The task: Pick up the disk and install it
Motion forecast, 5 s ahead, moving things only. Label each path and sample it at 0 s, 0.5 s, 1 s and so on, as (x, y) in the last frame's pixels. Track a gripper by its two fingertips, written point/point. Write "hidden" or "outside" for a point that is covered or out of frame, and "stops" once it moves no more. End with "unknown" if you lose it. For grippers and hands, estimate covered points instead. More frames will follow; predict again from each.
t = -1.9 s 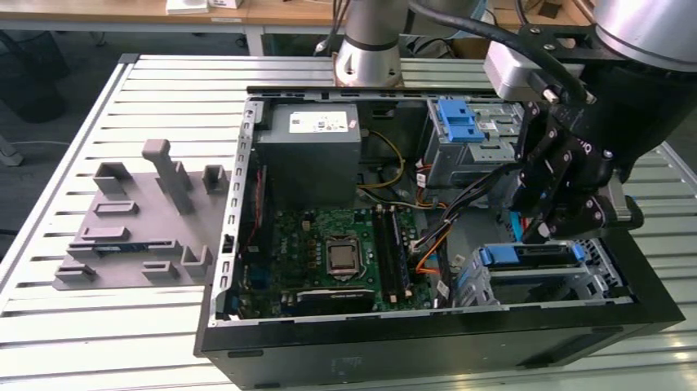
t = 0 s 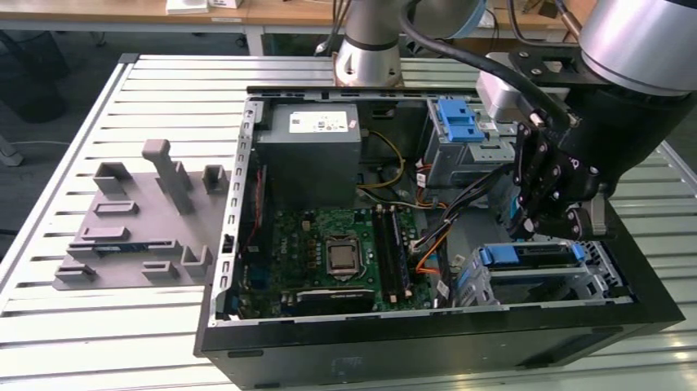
black two-finger gripper: (512, 223)/(515, 236) (512, 223)/(515, 236) (512, 223)/(515, 236) (519, 222)/(523, 235) (531, 220)/(534, 234) (540, 219)/(544, 233) (546, 216)/(550, 230) (550, 213)/(554, 226) (553, 209)/(558, 222) (556, 206)/(560, 218) (553, 202)/(557, 214)

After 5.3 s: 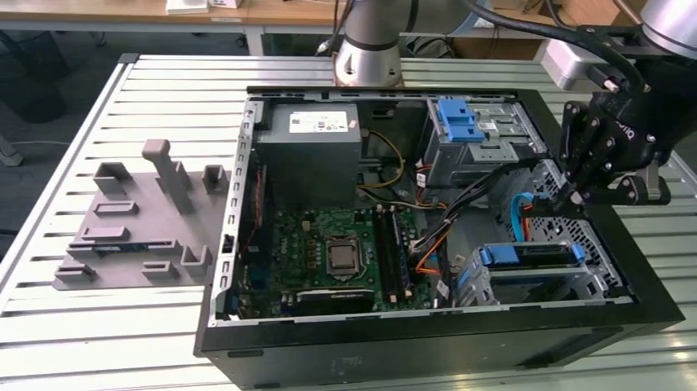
black two-finger gripper: (551, 200)/(555, 212) (549, 199)/(553, 211) (546, 198)/(550, 211) (544, 198)/(549, 212) (544, 201)/(548, 215) (541, 206)/(544, 216) (538, 211)/(540, 218) (539, 217)/(541, 224) stops

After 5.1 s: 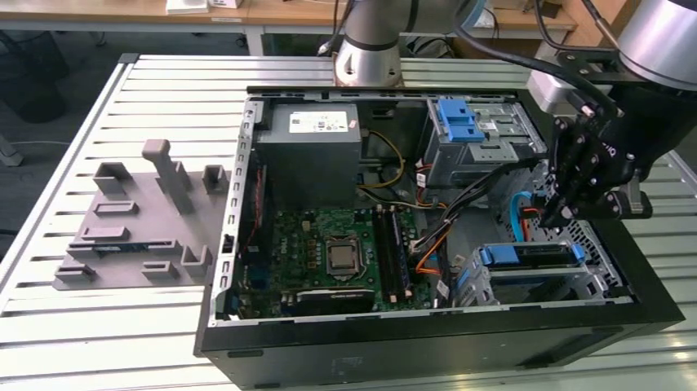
black two-finger gripper: (539, 220)/(541, 227) (539, 221)/(541, 228) (539, 225)/(541, 232) (540, 229)/(542, 235) (542, 234)/(544, 240) (543, 236)/(545, 243) (543, 238)/(545, 245) stops

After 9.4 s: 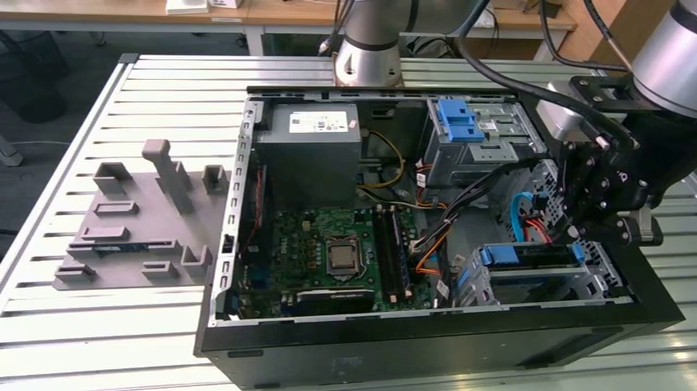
black two-finger gripper: (549, 231)/(552, 243) (549, 231)/(552, 243) (547, 231)/(551, 243) (543, 231)/(547, 243) (542, 229)/(545, 241) (536, 227)/(540, 239) (528, 225)/(531, 237) (532, 216)/(536, 228) (536, 207)/(541, 219) (536, 198)/(540, 210) (534, 192)/(539, 204)

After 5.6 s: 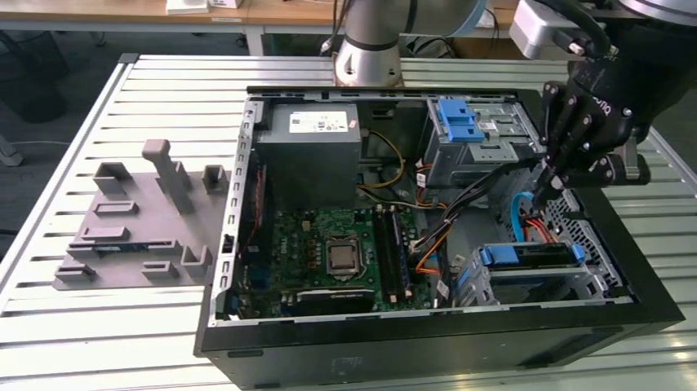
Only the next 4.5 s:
black two-finger gripper: (533, 189)/(537, 201) (531, 191)/(536, 203) (530, 194)/(534, 206) (528, 198)/(532, 209) (525, 201)/(529, 213) (523, 203)/(527, 215) (521, 204)/(525, 216) stops

